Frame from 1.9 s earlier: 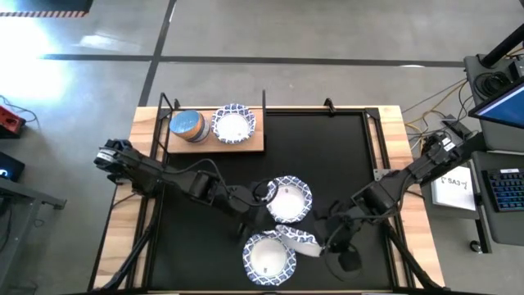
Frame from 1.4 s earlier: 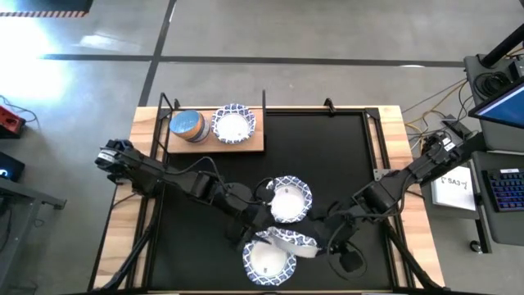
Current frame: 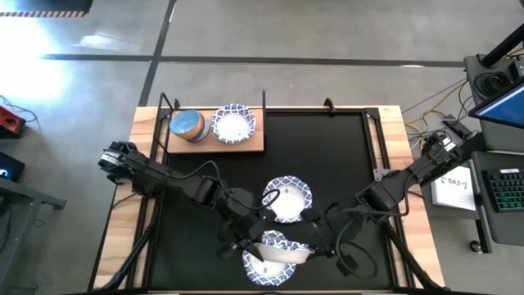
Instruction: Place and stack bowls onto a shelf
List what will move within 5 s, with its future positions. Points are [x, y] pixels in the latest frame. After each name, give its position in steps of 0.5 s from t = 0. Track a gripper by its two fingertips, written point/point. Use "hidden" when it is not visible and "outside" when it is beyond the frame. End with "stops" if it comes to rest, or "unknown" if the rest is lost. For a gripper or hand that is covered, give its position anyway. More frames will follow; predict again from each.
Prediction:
blue and white patterned bowl: [284, 251] [282, 244] [280, 216] [254, 160] [238, 126] [236, 122] [237, 127] [238, 132] stops
blue and white patterned bowl: [233, 124] [233, 124] [233, 124] [233, 124] [233, 124] [234, 126] [235, 129] [236, 133] stops
left gripper: [267, 245]/[263, 261] [265, 243]/[264, 256] [265, 220]/[263, 225] [247, 167]/[246, 172] [239, 136]/[240, 140] [239, 132]/[241, 136] [241, 135]/[243, 140] [243, 139]/[244, 144] [242, 137]/[244, 142] [244, 140]/[246, 147] [251, 154]/[249, 166]
right gripper: [306, 251]/[306, 256] [300, 236]/[303, 252] [295, 207]/[305, 226] [299, 202]/[305, 218] [302, 199]/[306, 214] stops

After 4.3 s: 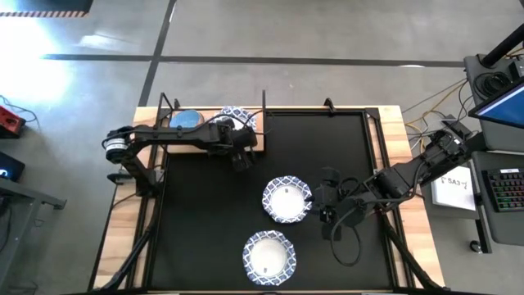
blue and white patterned bowl: [235, 128] [236, 131] [236, 135] stops
blue and white patterned bowl: [287, 199] [287, 199] [287, 199] [287, 199] [287, 199] [287, 199] [287, 199] [287, 199] [282, 194] [282, 205] [267, 203]
left gripper: [242, 134]/[244, 139] [248, 148]/[248, 158] [255, 162]/[252, 178] [262, 176]/[255, 197] [267, 188]/[259, 205] [271, 200]/[262, 214] [275, 210]/[266, 221] [274, 213]/[269, 218] [273, 208]/[269, 213] [271, 213]/[268, 218] [255, 206]/[251, 211]
right gripper: [305, 199]/[307, 213] [305, 199]/[307, 213] [305, 199]/[307, 213] [305, 199]/[307, 213] [306, 199]/[307, 213] [306, 199]/[308, 213] [306, 199]/[308, 213] [306, 199]/[308, 213] [306, 199]/[308, 213] [307, 202]/[309, 216] [316, 203]/[316, 220]

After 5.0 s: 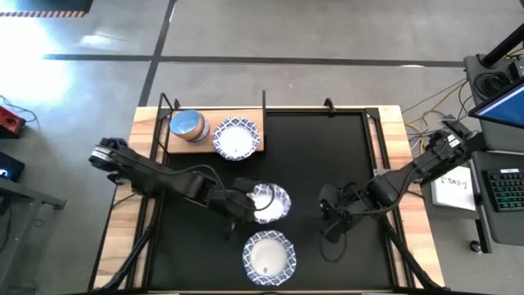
blue and white patterned bowl: [237, 138] [237, 138] [237, 138] [237, 138] [237, 138] [237, 138] [237, 135] [237, 128] stops
blue and white patterned bowl: [267, 203] [249, 171] [235, 143] [235, 136] [236, 137] [237, 137] [237, 134] [237, 127] stops
blue and white patterned bowl: [237, 138] [237, 138] [237, 138] [237, 138] [237, 138] [237, 138] [237, 135] [237, 128] stops
left gripper: [255, 206]/[251, 211] [241, 179]/[239, 184] [229, 155]/[229, 160] [230, 147]/[230, 152] [232, 146]/[233, 154] [232, 150]/[233, 162] [231, 153]/[231, 162] [232, 146]/[232, 151] [236, 146]/[236, 151] [242, 170]/[241, 177] [242, 202]/[239, 210]
right gripper: [316, 203]/[316, 220] [312, 209]/[315, 226] [309, 214]/[314, 232] [309, 214]/[314, 232] [309, 215]/[314, 233] [309, 215]/[314, 233] [309, 215]/[314, 233] [309, 215]/[314, 233] [308, 214]/[313, 232] [300, 224]/[305, 241] [287, 244]/[295, 258]

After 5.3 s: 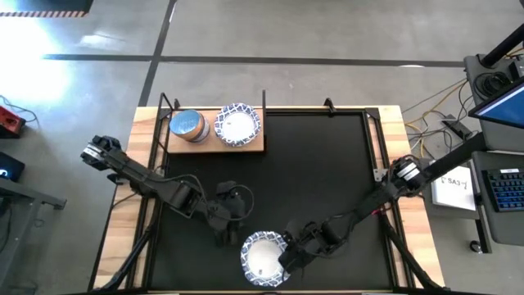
blue and white patterned bowl: [267, 259] [266, 259] [265, 260] [264, 264] [263, 266] [264, 247] [265, 214] [265, 192] [264, 188] [257, 178] [243, 151]
left gripper: [239, 220]/[233, 228] [239, 220]/[233, 229] [239, 220]/[233, 229] [239, 220]/[233, 229] [239, 220]/[233, 229] [242, 211]/[236, 224] [247, 197]/[240, 216] [252, 183]/[246, 203] [253, 178]/[248, 192] [246, 173]/[243, 178] [235, 152]/[231, 156]
right gripper: [280, 257]/[289, 269] [280, 258]/[288, 268] [279, 259]/[287, 268] [276, 264]/[281, 269] [275, 266]/[280, 271] [277, 243]/[282, 249] [281, 204]/[284, 210] [280, 178]/[284, 185] [279, 174]/[283, 185] [284, 170]/[289, 186] [299, 159]/[305, 176]

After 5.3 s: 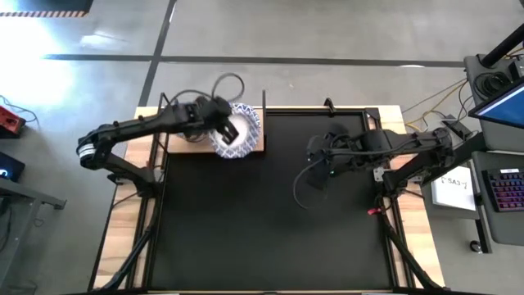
blue and white patterned bowl: [234, 135] [239, 117] [239, 117] [238, 119] stops
left gripper: [228, 139]/[224, 142] [233, 125]/[228, 125] [233, 124]/[228, 125] [232, 124]/[226, 126] [232, 117]/[221, 124] [227, 122]/[219, 131] [229, 151]/[226, 162] [233, 175]/[233, 186] [236, 185]/[235, 196] [232, 187]/[231, 197] [228, 186]/[227, 197]
right gripper: [309, 153]/[314, 170] [311, 151]/[316, 170] [315, 158]/[318, 175] [310, 168]/[313, 183] [310, 172]/[313, 187] [309, 177]/[315, 192] [309, 179]/[311, 192] stops

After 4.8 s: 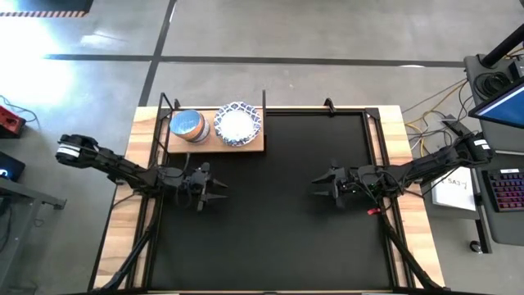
left gripper: [228, 187]/[228, 197] [226, 182]/[225, 193] [216, 166]/[217, 178] [208, 157]/[211, 168] stops
right gripper: [312, 181]/[312, 193] [312, 181]/[312, 193] [312, 181]/[312, 193] [312, 181]/[312, 193] [312, 181]/[312, 193] [312, 181]/[312, 193] [316, 172]/[316, 185] [322, 160]/[322, 171] [333, 149]/[333, 160] [341, 142]/[339, 153] [342, 138]/[339, 148]

